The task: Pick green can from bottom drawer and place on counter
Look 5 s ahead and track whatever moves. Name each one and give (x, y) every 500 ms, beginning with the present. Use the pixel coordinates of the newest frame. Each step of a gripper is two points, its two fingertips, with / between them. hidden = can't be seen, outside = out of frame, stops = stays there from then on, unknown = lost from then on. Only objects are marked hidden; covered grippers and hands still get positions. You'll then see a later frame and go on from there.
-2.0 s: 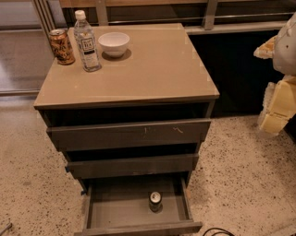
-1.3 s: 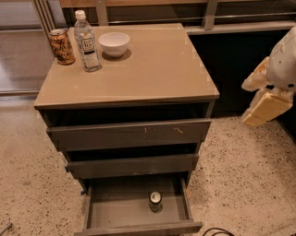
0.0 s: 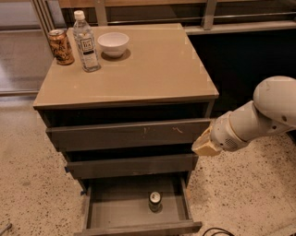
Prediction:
robot gripper with yellow fingers: (193, 150)/(197, 141) (189, 159)/(194, 151) (185, 176)/(188, 169) (181, 185)/(185, 178) (180, 190)/(184, 183) (181, 194)/(185, 186) (180, 201)/(183, 194) (178, 203)/(180, 196) (173, 205)/(175, 199) (167, 215)/(168, 193) (163, 224)/(167, 186)

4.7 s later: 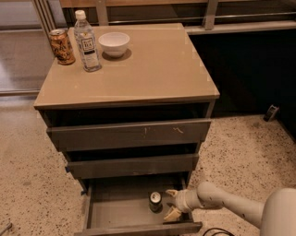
robot gripper with yellow fingers: (165, 219)/(166, 191) (162, 222)/(166, 186) (158, 215)/(162, 185) (154, 213)/(159, 184) (154, 209)/(157, 186) (154, 206)/(156, 190) (155, 207)/(157, 191) (160, 207)/(162, 190) (157, 204)/(159, 186) (153, 204)/(155, 184) (154, 205)/(156, 185)

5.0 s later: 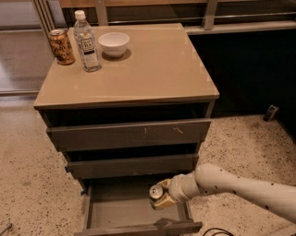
green can: (156, 197) (156, 193) (155, 190) (155, 185) (154, 183) (156, 160) (159, 125) (159, 118) (160, 111) (162, 87) (160, 83)
robot gripper with yellow fingers: (154, 205)/(156, 185) (154, 203)/(156, 182) (153, 202)/(155, 177) (153, 198)/(155, 171) (152, 195)/(155, 168) (153, 168)/(157, 145) (156, 130)/(162, 109) (155, 123)/(163, 101) (155, 115)/(163, 94) (157, 90)/(165, 68) (155, 86)/(164, 65)

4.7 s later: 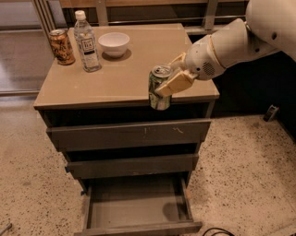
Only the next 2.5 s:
green can: (160, 88) (160, 81) (160, 73) (159, 67) (156, 69) (156, 69)
robot gripper with yellow fingers: (155, 91)/(164, 69) (155, 83)/(164, 63) (155, 74)/(164, 56) (154, 68)/(163, 50) (152, 70)/(160, 53) (151, 70)/(159, 53)

